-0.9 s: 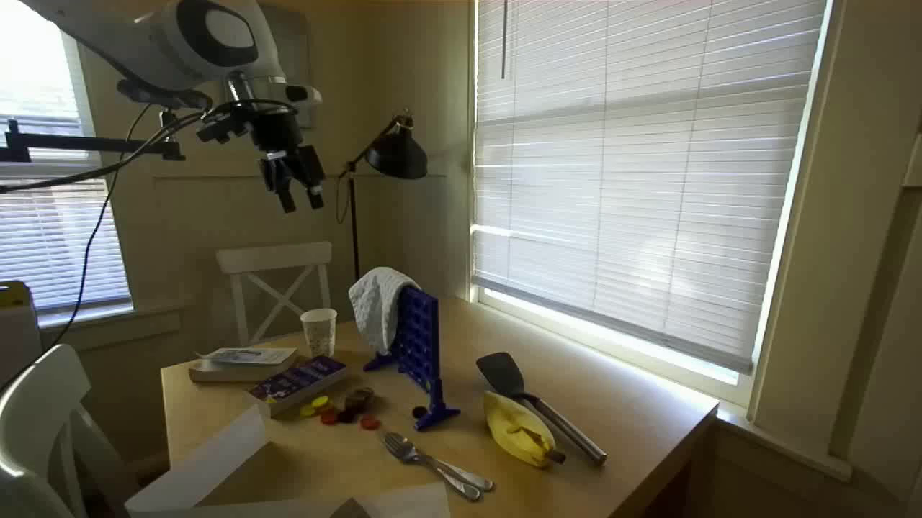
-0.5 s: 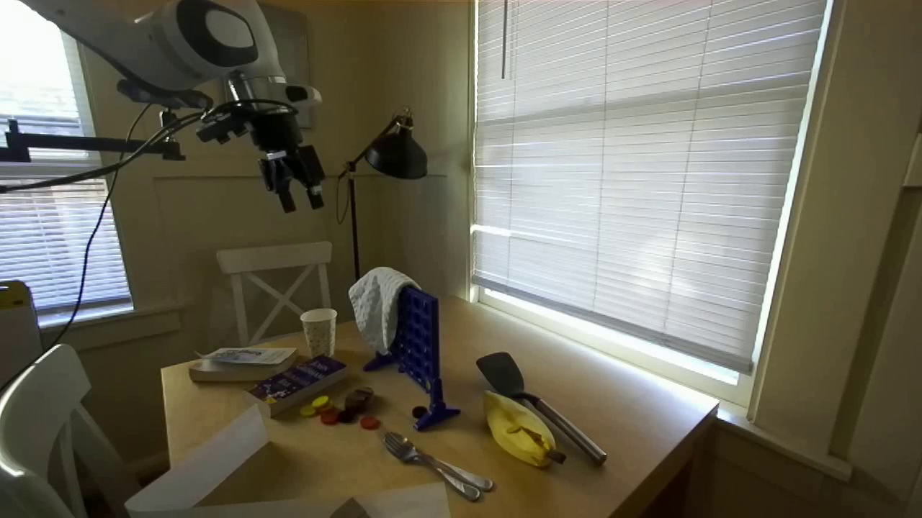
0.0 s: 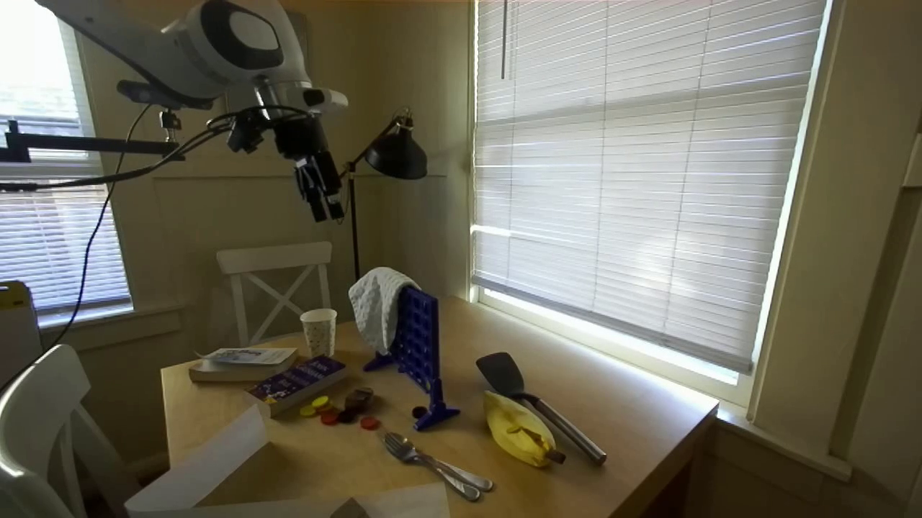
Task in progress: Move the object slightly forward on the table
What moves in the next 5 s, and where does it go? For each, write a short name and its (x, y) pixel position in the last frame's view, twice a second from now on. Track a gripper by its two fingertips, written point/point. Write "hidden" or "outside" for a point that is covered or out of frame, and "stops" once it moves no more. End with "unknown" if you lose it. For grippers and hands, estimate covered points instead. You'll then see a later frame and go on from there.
long white folded paper strip: (264, 495) (264, 495) (264, 495) (264, 495) (264, 495) (264, 495) (264, 495) (264, 495) (265, 493) (283, 473) (329, 431)
gripper: (339, 217)/(324, 220) (331, 271)/(335, 267) (294, 351)/(311, 336) (290, 396)/(308, 373) (292, 401)/(310, 377) (301, 421)/(314, 397) (317, 481)/(332, 453) outside/(328, 491) outside/(322, 513) (325, 491)/(325, 491) (368, 410)/(369, 409)

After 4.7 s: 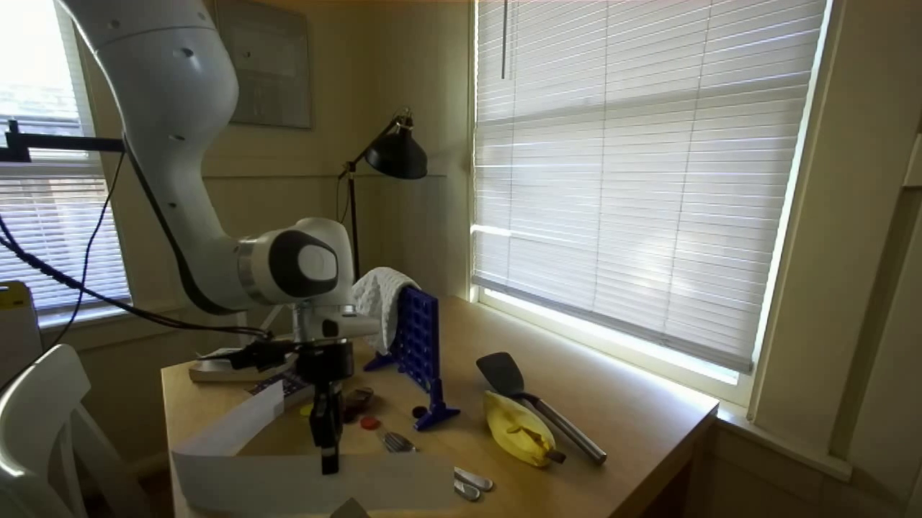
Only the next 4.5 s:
long white folded paper strip: (291, 465) (349, 415) (407, 364) (449, 330) (461, 327) (469, 333) (462, 370) (456, 398) (458, 390) (460, 390)
gripper: (332, 472)/(332, 472) (394, 373)/(394, 373) (466, 296)/(466, 296) (487, 279)/(487, 279) (494, 259)/(494, 259) (500, 259)/(500, 259) (498, 303)/(497, 303) (494, 281)/(480, 289) (490, 266)/(458, 279) (440, 332)/(409, 338)

